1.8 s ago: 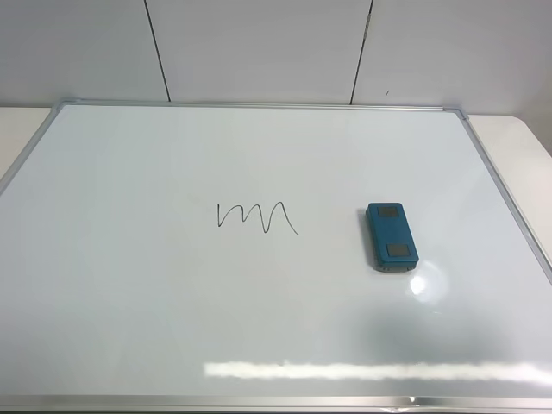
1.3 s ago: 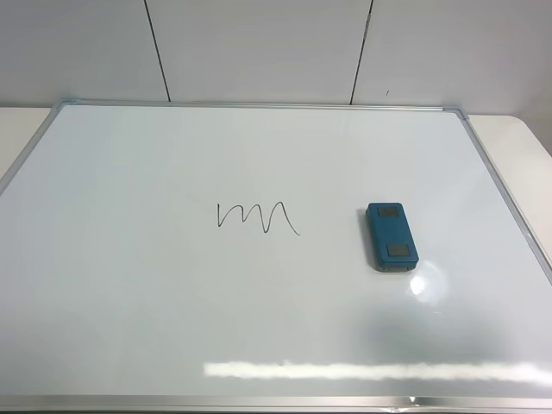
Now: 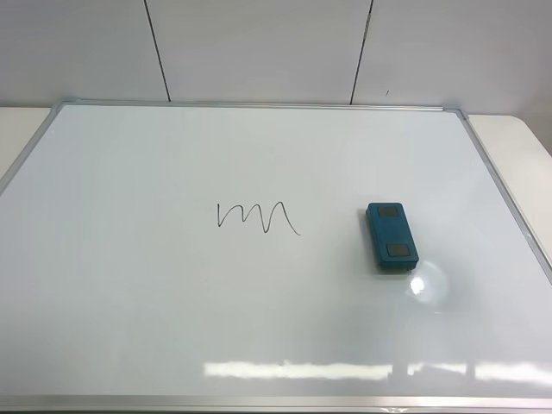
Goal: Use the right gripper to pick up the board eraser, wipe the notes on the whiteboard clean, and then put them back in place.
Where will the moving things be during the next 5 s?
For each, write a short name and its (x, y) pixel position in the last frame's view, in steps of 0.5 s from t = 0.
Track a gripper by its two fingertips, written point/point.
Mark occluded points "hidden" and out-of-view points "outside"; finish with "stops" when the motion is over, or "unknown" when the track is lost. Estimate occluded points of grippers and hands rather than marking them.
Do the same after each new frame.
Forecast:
blue board eraser: (392, 237) (392, 237) (392, 237) (392, 237) (392, 237) (392, 237) (390, 237) (388, 238) (386, 238) (373, 226) (335, 196)
black robot gripper: outside outside (386, 182)/(465, 196) (368, 210)/(441, 219) (357, 227)/(427, 232) (352, 235)/(421, 238) (353, 239)/(416, 241) (358, 240)/(411, 242) (364, 240)/(406, 243) (352, 231)/(393, 229) (317, 204)/(355, 193)

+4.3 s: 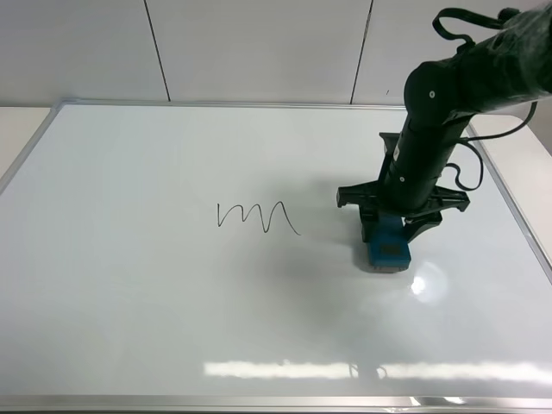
blue board eraser: (387, 237) (349, 207) (310, 177) (276, 191) (276, 211) (250, 225) (269, 215) (291, 203) (312, 192) (285, 196) (227, 210)
black robot gripper: (365, 241)/(406, 241) (329, 213)/(369, 206) (294, 186)/(331, 171) (263, 203)/(287, 183) (264, 224)/(287, 203) (237, 240)/(261, 217) (256, 228)/(282, 209) (277, 214)/(306, 200) (298, 200)/(329, 190) (270, 206)/(301, 194) (213, 223)/(243, 207)

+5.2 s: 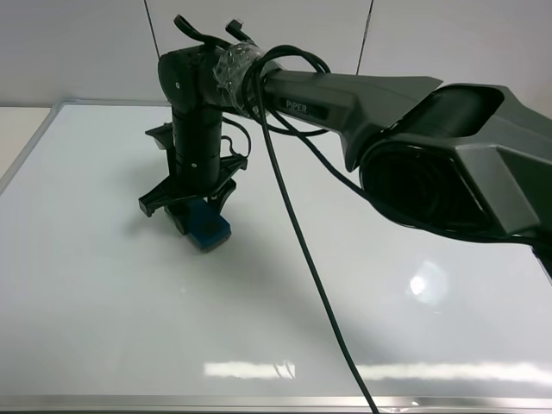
blue board eraser: (199, 220) (208, 225) (227, 238) (294, 250) (375, 248) (416, 210) (438, 199) (432, 212) (427, 215) stops
black robot gripper: (184, 233)/(215, 216) (192, 238)/(224, 222) (210, 249)/(246, 235) (275, 260)/(313, 249) (354, 256)/(396, 249) (394, 216)/(438, 214) (417, 204)/(461, 204) (412, 217)/(455, 217) (397, 217)/(455, 218) (393, 189)/(463, 192) outside

